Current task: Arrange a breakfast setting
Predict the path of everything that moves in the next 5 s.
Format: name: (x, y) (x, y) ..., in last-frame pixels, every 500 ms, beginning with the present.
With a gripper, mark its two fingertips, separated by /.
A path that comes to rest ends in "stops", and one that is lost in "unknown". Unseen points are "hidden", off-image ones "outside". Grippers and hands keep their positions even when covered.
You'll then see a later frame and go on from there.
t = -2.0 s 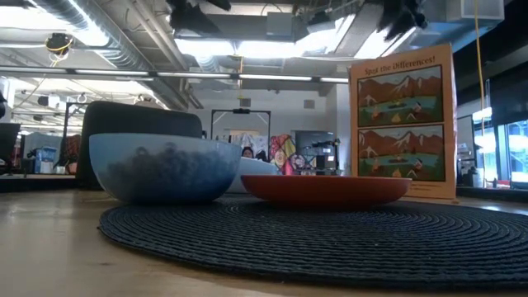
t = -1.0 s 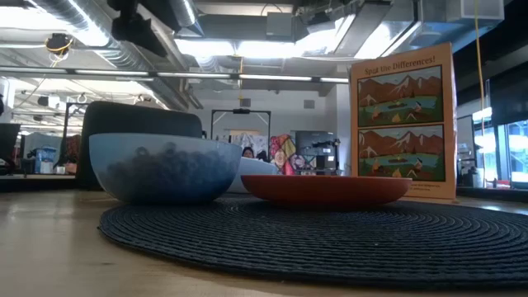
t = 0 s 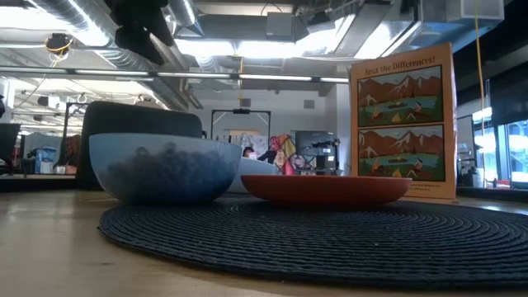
robot's left gripper: (164, 65)/(173, 49) (158, 91)/(174, 82) (155, 97)/(166, 93) (151, 39)/(161, 32) outside (195, 33)/(201, 17) (181, 63)/(185, 58) (156, 94)/(159, 91) (145, 109)/(148, 107) stops
robot's right gripper: (382, 6)/(400, 19) (342, 71)/(354, 91) (328, 78)/(335, 95) (271, 14)/(273, 37) outside outside/(313, 4) (306, 7)/(305, 30) stops

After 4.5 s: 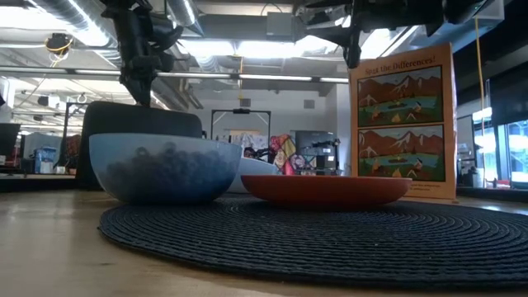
tan bagel half: (148, 120) (148, 120) (157, 93) (209, 47) (247, 26) (270, 19) (274, 41) (312, 99) (311, 146) hidden hidden
robot's left gripper: (147, 109)/(149, 108) (148, 108)/(149, 107) (155, 82)/(156, 81) (199, 35)/(200, 32) (247, 17)/(247, 13) (257, 17)/(257, 12) (256, 21)/(257, 15) (243, 37)/(245, 24) (239, 54)/(241, 41) (238, 57)/(241, 45) (224, 56)/(227, 46)
robot's right gripper: (305, 9)/(305, 33) (305, 9)/(305, 33) (305, 14)/(306, 36) (304, 10)/(305, 32) outside/(301, 28) (283, 3)/(284, 27) (284, 26)/(284, 28) (317, 83)/(318, 85) (315, 137)/(317, 140) (301, 146)/(316, 162) (314, 109)/(329, 123)

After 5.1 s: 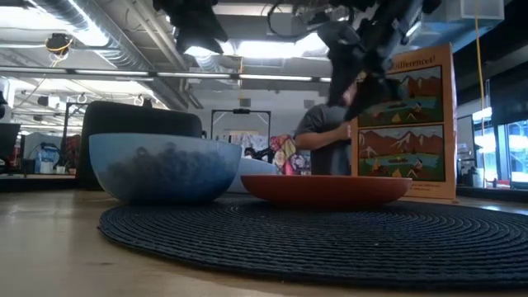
red apple: hidden hidden hidden hidden hidden hidden hidden (376, 109) (371, 148) (366, 160) (366, 160)
robot's left gripper: (224, 53)/(227, 43) (239, 38)/(240, 27) (256, 35)/(256, 22) (257, 35)/(257, 22) (258, 33)/(258, 19) (258, 35)/(258, 22) (258, 36)/(258, 22) (249, 50)/(251, 39) (232, 72)/(235, 64) stops
robot's right gripper: (329, 109)/(345, 120) (520, 84)/(526, 93) outside outside outside outside outside (392, 81)/(392, 81) (380, 121)/(380, 121) (367, 123)/(378, 131) (339, 77)/(355, 89)

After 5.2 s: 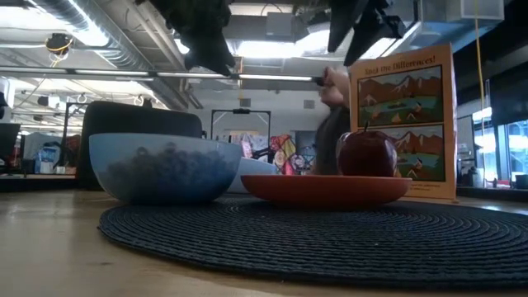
light blue cup: (251, 176) (251, 176) (251, 176) (251, 176) (255, 175) (258, 168) (259, 159) (256, 142) (251, 148) (252, 161) (255, 164)
robot's left gripper: (230, 75)/(234, 67) (227, 127)/(234, 120) (232, 142)/(240, 133) (228, 152)/(238, 146) (234, 159)/(245, 154) (252, 166)/(259, 163) (257, 166)/(257, 166) (237, 123)/(236, 123) (232, 134)/(231, 135) (232, 149)/(231, 149) (236, 149)/(231, 150)
robot's right gripper: (330, 56)/(346, 68) (326, 51)/(340, 63) (353, 44)/(368, 54) (351, 42)/(365, 54) (351, 42)/(364, 54) (352, 39)/(365, 51) (358, 26)/(371, 39) (355, 24)/(368, 37) (347, 18)/(359, 32) stops

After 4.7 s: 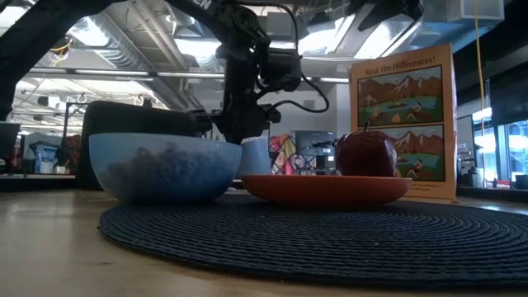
robot's left gripper: (233, 149)/(231, 149) (238, 149)/(230, 150) (251, 137)/(238, 141) (228, 110)/(218, 106) (211, 159)/(202, 160) (214, 185)/(206, 188) (213, 190)/(206, 192) (208, 191)/(205, 192) (196, 180)/(193, 181) (208, 140)/(206, 140) (200, 80)/(199, 79)
robot's right gripper: (347, 18)/(358, 31) (347, 16)/(358, 30) (347, 16)/(358, 30) (346, 16)/(357, 30) (342, 27)/(353, 40) (341, 31)/(352, 43) (341, 33)/(352, 45) (341, 32)/(352, 45) (340, 31)/(351, 44) (336, 27)/(347, 40) (335, 26)/(346, 40)

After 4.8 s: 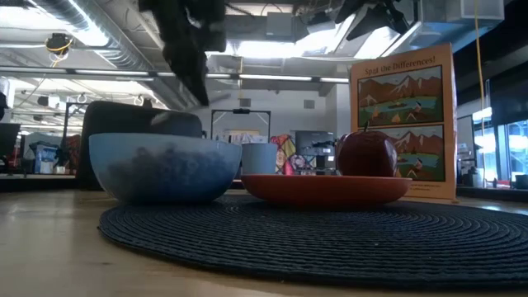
metal spoon: (186, 109) (195, 71) (200, 48) hidden hidden hidden (274, 21) (278, 24) (284, 33) (290, 46) (292, 56)
robot's left gripper: (207, 106)/(207, 106) (185, 70)/(186, 69) outside outside outside outside outside outside (273, 27)/(269, 34) (275, 30)/(270, 38) (278, 53)/(273, 57)
robot's right gripper: (336, 26)/(347, 40) (322, 23)/(333, 39) outside/(290, 7) outside outside outside (256, 2)/(256, 3) (271, 24)/(271, 25) (282, 40)/(282, 41) (286, 48)/(286, 49) (291, 61)/(292, 62)

